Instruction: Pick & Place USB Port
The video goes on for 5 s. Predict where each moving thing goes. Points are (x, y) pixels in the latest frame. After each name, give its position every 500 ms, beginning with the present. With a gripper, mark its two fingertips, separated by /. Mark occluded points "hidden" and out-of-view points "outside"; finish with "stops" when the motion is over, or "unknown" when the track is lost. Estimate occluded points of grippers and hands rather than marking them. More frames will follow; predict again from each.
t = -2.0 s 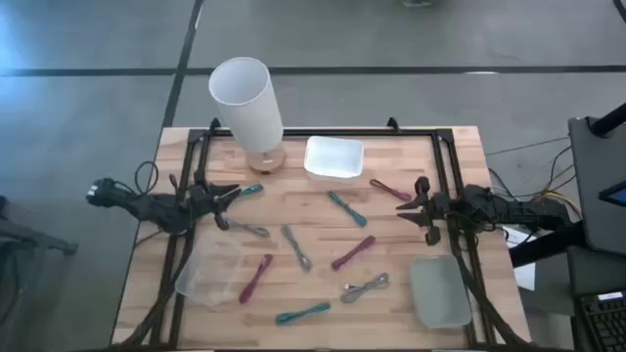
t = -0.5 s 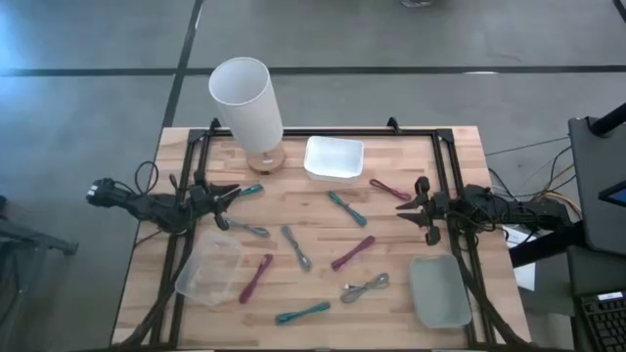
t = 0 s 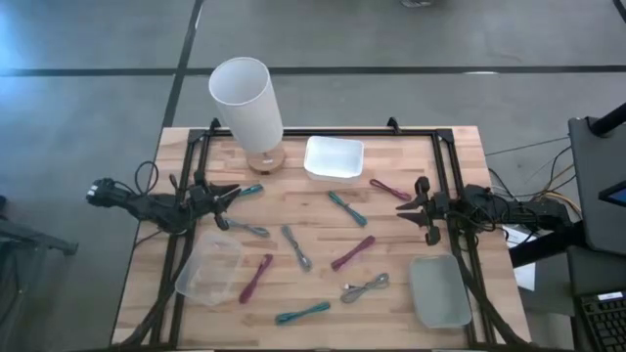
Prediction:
robot's right gripper: (396, 215)/(396, 210) (397, 215)/(396, 210) (397, 215)/(396, 210) (397, 215)/(396, 210) (397, 215)/(396, 210) (397, 215)/(396, 210) (396, 215)/(396, 210) (397, 214)/(396, 209) (403, 201)/(403, 196) (399, 194)/(400, 185) (394, 191)/(395, 179)

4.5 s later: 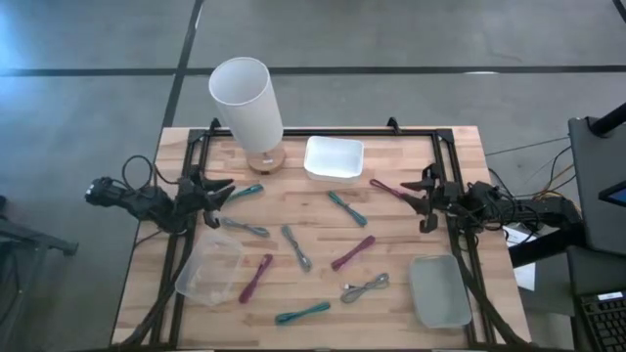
teal coiled USB cable: (243, 193) (243, 193) (243, 193) (243, 193) (243, 193) (243, 193) (243, 193) (243, 193) (243, 191) (256, 187) (267, 215)
robot's left gripper: (236, 182)/(238, 189) (237, 178)/(241, 189) (242, 177)/(247, 187) (240, 182)/(246, 192) (242, 188)/(248, 198) (235, 191)/(242, 199) (233, 191)/(239, 198) (230, 195)/(236, 202) (236, 199)/(237, 200) (253, 192)/(254, 192) (268, 213)/(268, 214)
robot's right gripper: (399, 194)/(400, 185) (394, 191)/(395, 179) (373, 194)/(374, 183) (359, 196)/(360, 186) (354, 198)/(355, 188) stops

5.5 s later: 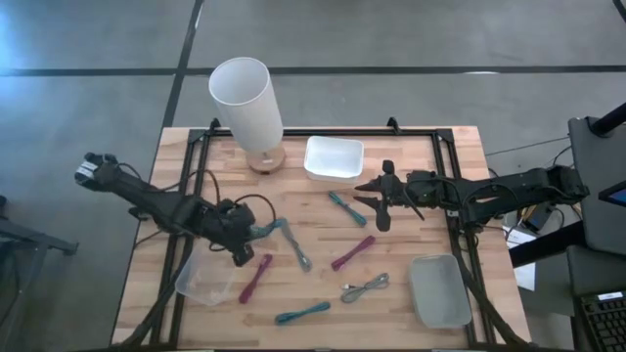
teal coiled USB cable: (263, 233) (243, 241) (218, 255) (215, 254) (224, 257) (225, 259) (226, 262) stops
robot's left gripper: (254, 235)/(254, 236) (237, 249)/(237, 249) (210, 267)/(211, 267) (209, 262)/(210, 263) (217, 270)/(219, 271) (217, 270)/(221, 272) (219, 272)/(223, 275) (235, 247)/(238, 251) (248, 221)/(251, 225) (256, 204)/(260, 209) (257, 202)/(260, 206)
robot's right gripper: (353, 197)/(355, 190) (353, 197)/(355, 190) (354, 197)/(355, 190) (354, 198)/(355, 192) (354, 198)/(355, 192) (354, 198)/(355, 192) (355, 198)/(355, 192) (354, 199)/(356, 192) (356, 204)/(358, 195) (347, 215)/(350, 207) (342, 215)/(346, 207)

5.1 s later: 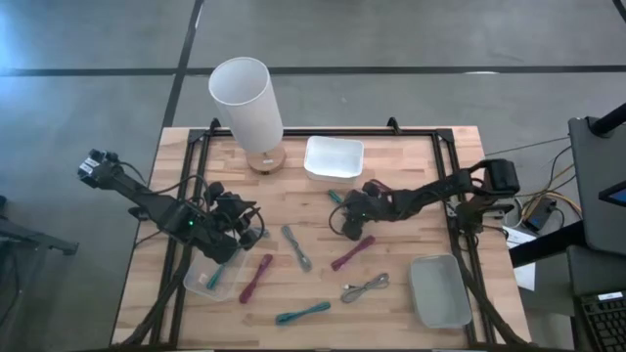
teal coiled USB cable: (347, 208) (345, 205) (342, 202) (339, 198) (344, 203) (324, 210) (292, 217) (289, 218) stops
robot's left gripper: (257, 202)/(260, 207) (257, 202)/(260, 206) (258, 202)/(261, 206) (258, 197)/(262, 202) (257, 194)/(262, 204) (286, 206)/(290, 219) (286, 203)/(290, 215) (287, 211)/(290, 223) (290, 208)/(293, 221) (292, 215)/(292, 217) (292, 215)/(293, 216)
robot's right gripper: (343, 213)/(348, 205) (347, 213)/(349, 210) (340, 215)/(340, 214) (347, 202)/(347, 201) (348, 203)/(348, 202) (327, 210)/(327, 209) (296, 219)/(296, 218) (294, 219)/(294, 218) (296, 219)/(296, 219) (296, 220)/(296, 219) (297, 224)/(296, 216)

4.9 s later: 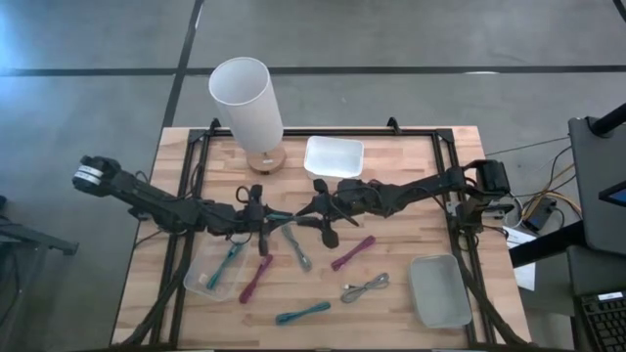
teal coiled USB cable: (289, 218) (272, 222) (226, 249) (218, 268) (216, 270) (215, 268) stops
robot's left gripper: (292, 215)/(292, 216) (275, 217)/(275, 218) (226, 243)/(227, 244) (219, 263)/(220, 264) (217, 264)/(218, 265) (217, 262)/(220, 266) (230, 259)/(232, 264) (257, 235)/(259, 240) (285, 239)/(285, 244) (294, 262)/(294, 268) (293, 300)/(293, 307)
robot's right gripper: (297, 224)/(296, 216) (301, 226)/(300, 216) (301, 223)/(300, 213) (301, 223)/(301, 214) (301, 223)/(301, 214) (301, 223)/(301, 214) (301, 223)/(301, 214) (306, 226)/(306, 218) (308, 227)/(308, 219) (309, 231)/(309, 224) (312, 252)/(311, 245)

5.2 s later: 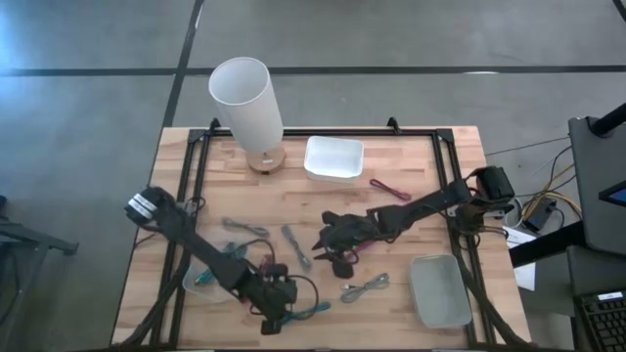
teal coiled USB cable: (302, 313) (302, 313) (301, 314) (288, 282) (256, 253) (227, 261) stops
robot's left gripper: (292, 303)/(291, 314) (288, 307)/(287, 319) (287, 312)/(287, 312) (271, 283)/(271, 283) (238, 264)/(238, 264) (212, 275)/(212, 276) (211, 273)/(211, 273) (216, 279)/(216, 279) (217, 282)/(220, 286) (221, 277)/(224, 281) (239, 260)/(241, 266)

